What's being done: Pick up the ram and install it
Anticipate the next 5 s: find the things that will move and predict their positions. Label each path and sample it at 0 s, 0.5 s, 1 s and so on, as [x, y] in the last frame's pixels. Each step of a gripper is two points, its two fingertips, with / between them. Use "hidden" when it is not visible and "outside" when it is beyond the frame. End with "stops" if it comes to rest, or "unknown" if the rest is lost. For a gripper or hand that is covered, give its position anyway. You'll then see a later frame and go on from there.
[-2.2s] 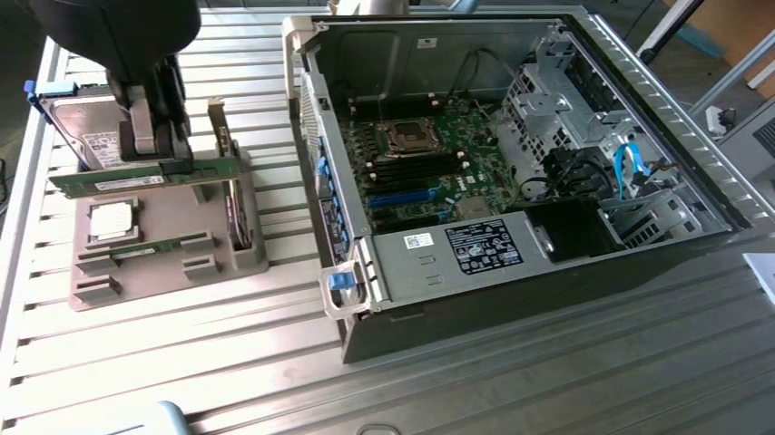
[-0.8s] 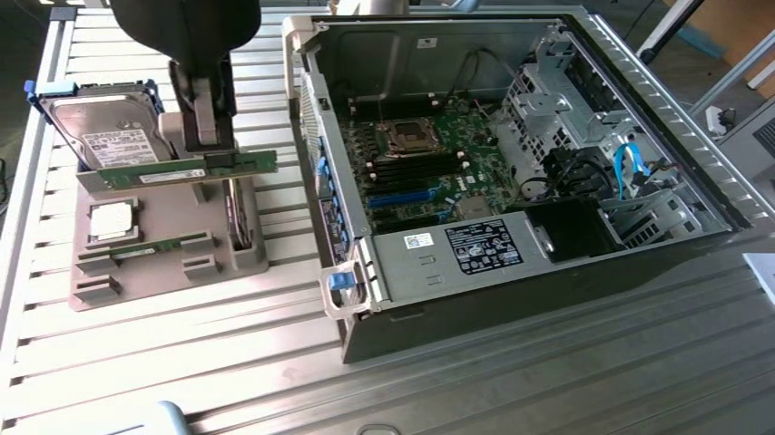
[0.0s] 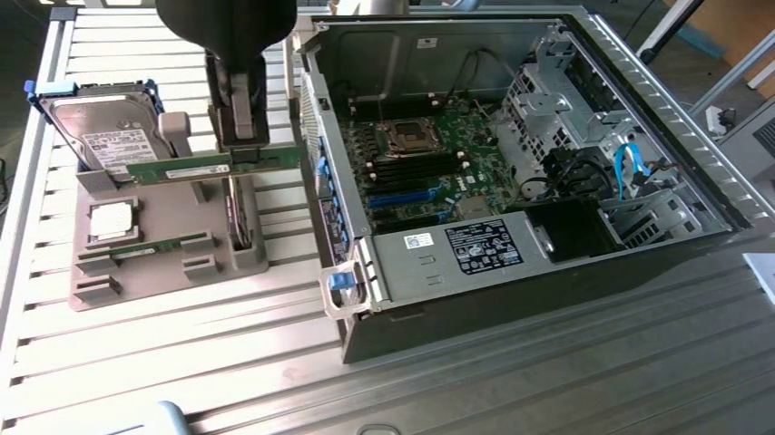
green RAM stick: [214, 164] [230, 162] [246, 161] [263, 158] [282, 156] [303, 153] [324, 151] [344, 148] [363, 147] [381, 145] [401, 144]
gripper: [247, 152]/[248, 154] [263, 150]/[263, 152] [280, 148]/[281, 149] [296, 146]/[297, 147] [312, 144]/[313, 145] [335, 141]/[335, 143] [355, 139]/[356, 141] [373, 137]/[373, 139] [391, 136]/[391, 137] [408, 134]/[409, 136] [431, 133]/[432, 134]

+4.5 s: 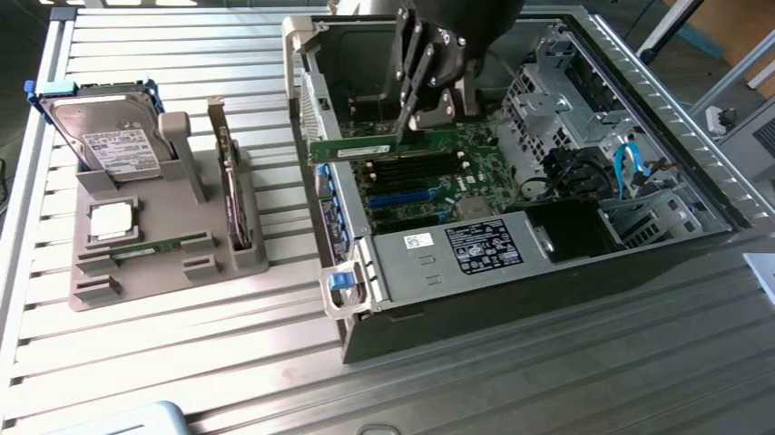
green RAM stick: [381, 145] [401, 144] [420, 142] [438, 141] [455, 140] [472, 139] [485, 137] [490, 137] stops
gripper: [408, 134]/[409, 136] [431, 133]/[432, 134] [449, 131]/[449, 133] [466, 130]/[466, 131] [484, 128]/[485, 130] [501, 127]/[501, 128] [515, 126]/[516, 127] [517, 126]/[517, 127] [518, 126]/[519, 127] stops

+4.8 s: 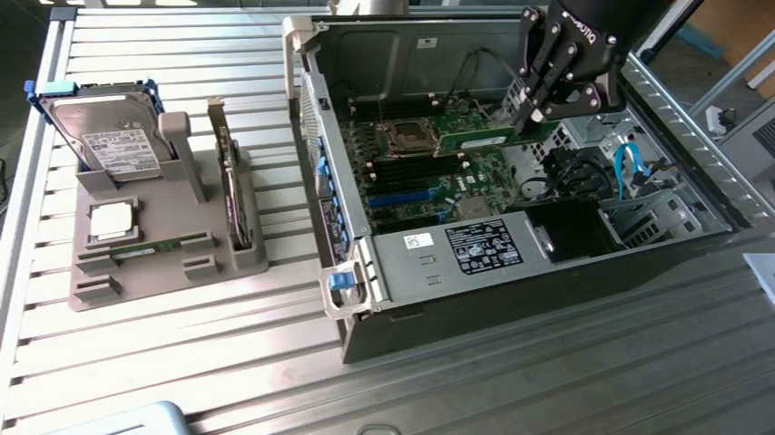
green RAM stick: [496, 138] [496, 137] [496, 136] [496, 135] [495, 134] [492, 129] [488, 122] [483, 116] [479, 109] [474, 101] [469, 92]
gripper: [524, 125]/[524, 126] [525, 125]/[526, 126] [525, 125]/[526, 126] [525, 125]/[526, 126] [522, 122]/[523, 124] [519, 119]/[520, 120] [516, 114]/[516, 115] [510, 107]/[511, 108] [504, 97]/[505, 99] [498, 90]/[499, 91] [492, 81]/[493, 82]

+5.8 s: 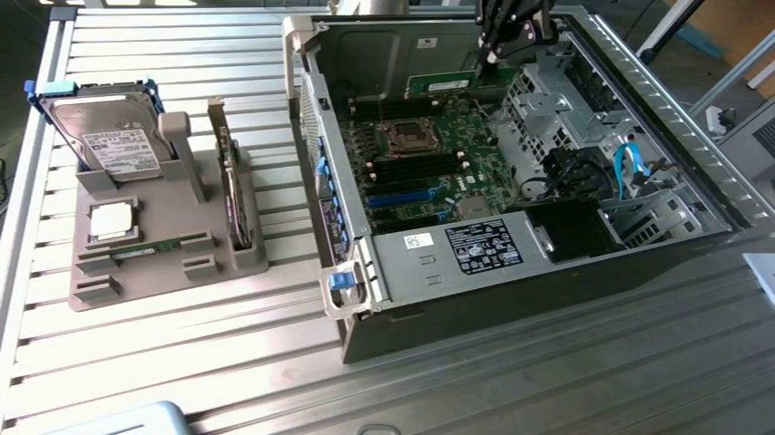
green RAM stick: [461, 82] [461, 81] [461, 81] [460, 82] [459, 83] [458, 85] [457, 88] [456, 91] [453, 95] [451, 100] [450, 105]
gripper: [484, 69]/[484, 70] [484, 69]/[484, 70] [484, 69]/[484, 70] [483, 69]/[484, 70] [483, 69]/[483, 70] [481, 73]/[482, 74] [480, 76]/[480, 78] [478, 80]/[479, 81] [476, 86]/[476, 87] [474, 91]/[474, 92] [472, 95]/[472, 97]

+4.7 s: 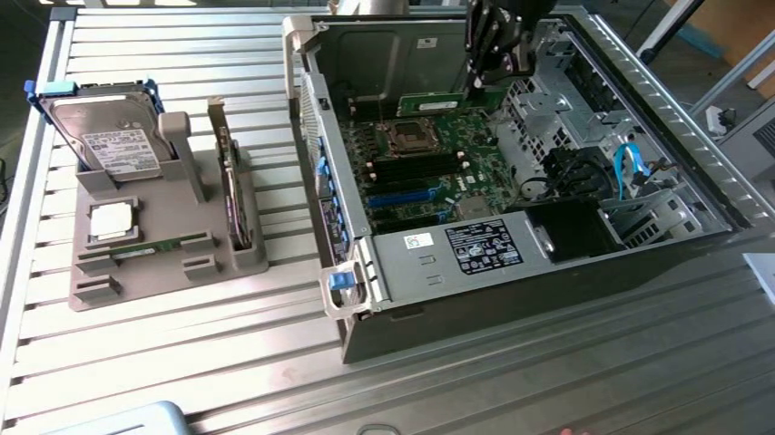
green RAM stick: [451, 101] [449, 107] [448, 111] [445, 117] [443, 121] [442, 123] [442, 123] [442, 123] [441, 126] [439, 130] [437, 133]
gripper: [473, 93]/[474, 94] [471, 97]/[471, 99] [469, 103]/[469, 104] [466, 109]/[467, 110] [464, 114]/[465, 115] [464, 114]/[465, 115] [464, 115]/[465, 116] [464, 115]/[464, 116] [463, 118]/[463, 119] [461, 122]/[462, 123] [460, 125]/[460, 126]

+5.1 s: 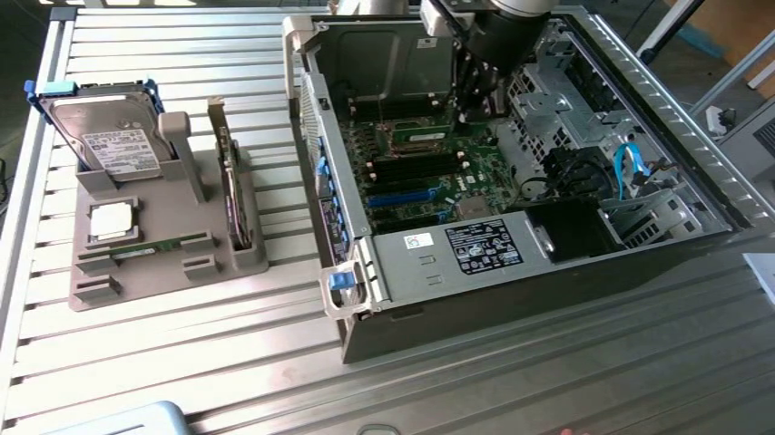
green RAM stick: [437, 134] [436, 138] [435, 142] [433, 145] [432, 147] [430, 150] stops
gripper: [459, 126]/[460, 127] [457, 131]/[458, 132] [456, 134]/[456, 136] [454, 140]/[454, 141] [452, 143]/[453, 144] [452, 144]/[452, 145] stops

